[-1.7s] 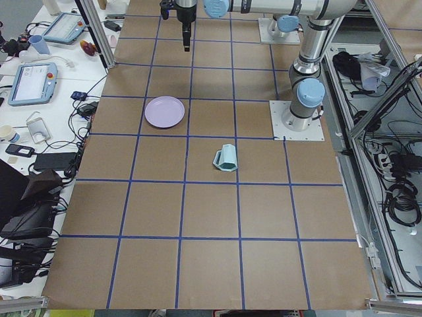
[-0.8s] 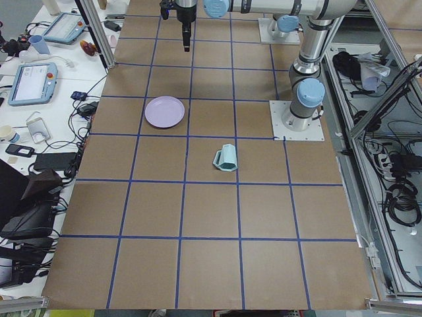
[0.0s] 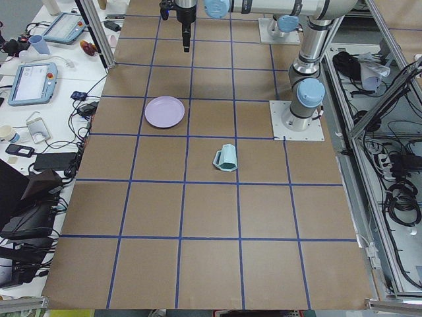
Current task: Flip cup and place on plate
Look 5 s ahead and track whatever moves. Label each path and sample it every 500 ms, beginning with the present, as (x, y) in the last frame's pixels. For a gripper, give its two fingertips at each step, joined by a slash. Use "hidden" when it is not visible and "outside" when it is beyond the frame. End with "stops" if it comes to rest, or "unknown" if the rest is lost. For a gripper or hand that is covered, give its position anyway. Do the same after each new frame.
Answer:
robot's left gripper: (186, 55)/(186, 42) (186, 61)/(187, 47) (187, 65)/(189, 51) (186, 71)/(191, 57) (190, 90)/(198, 74) (201, 113)/(208, 95) (215, 139)/(221, 118) (222, 156)/(228, 134) (223, 170)/(228, 148) (223, 180)/(227, 157) (226, 185)/(229, 164)

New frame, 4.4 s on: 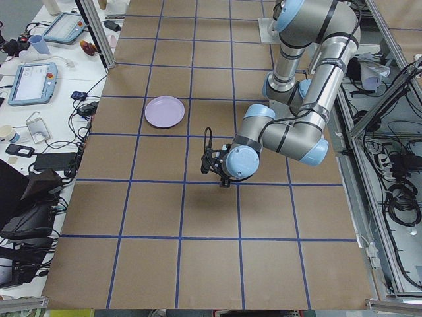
robot's left gripper: (223, 179)/(226, 156) (226, 185)/(229, 163) (225, 184)/(227, 165) (224, 176)/(226, 159) (225, 168)/(228, 153) (225, 167)/(228, 152) (226, 167)/(228, 152) (226, 162)/(229, 149) (225, 159)/(227, 146) (225, 156)/(227, 147) (226, 154)/(227, 147)

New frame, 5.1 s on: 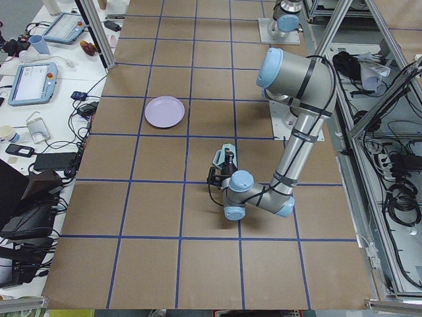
mint green faceted cup: (225, 157) (223, 157) (222, 156) (220, 156) (219, 154) hidden hidden hidden hidden (181, 92) (171, 95)
robot's left gripper: (226, 152)/(227, 147) (225, 151)/(226, 149) (225, 151)/(225, 149) (223, 149)/(223, 148) (221, 147)/(221, 146) (217, 137)/(217, 136) (211, 123)/(212, 121) (205, 106)/(205, 104) (195, 92)/(195, 90) (186, 88)/(186, 86) (176, 91)/(177, 90)

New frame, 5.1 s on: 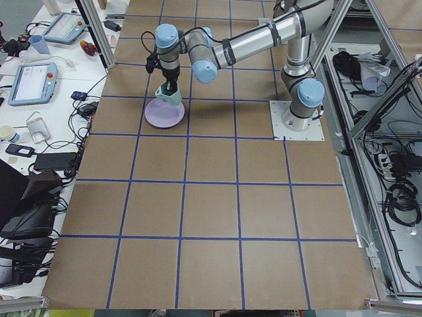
mint green faceted cup: (169, 95) (167, 98) (165, 101) (165, 104) (167, 106) stops
robot's left gripper: (174, 92)/(175, 91) (169, 98)/(170, 97) (168, 101)/(169, 99) (170, 103)/(170, 102) (171, 105)/(172, 104) (172, 106)/(172, 105) (171, 108)/(174, 103) (169, 104)/(176, 92) (174, 90)/(181, 79) (182, 72)/(189, 60) (189, 56)/(192, 43)

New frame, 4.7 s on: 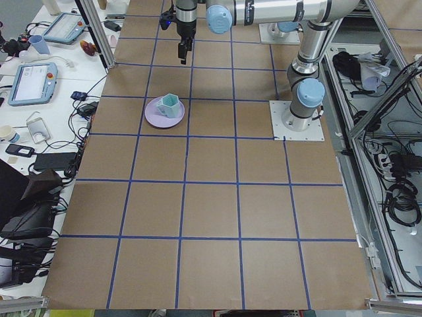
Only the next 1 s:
robot's left gripper: (184, 63)/(189, 51) (193, 53)/(195, 40) (198, 51)/(199, 38)

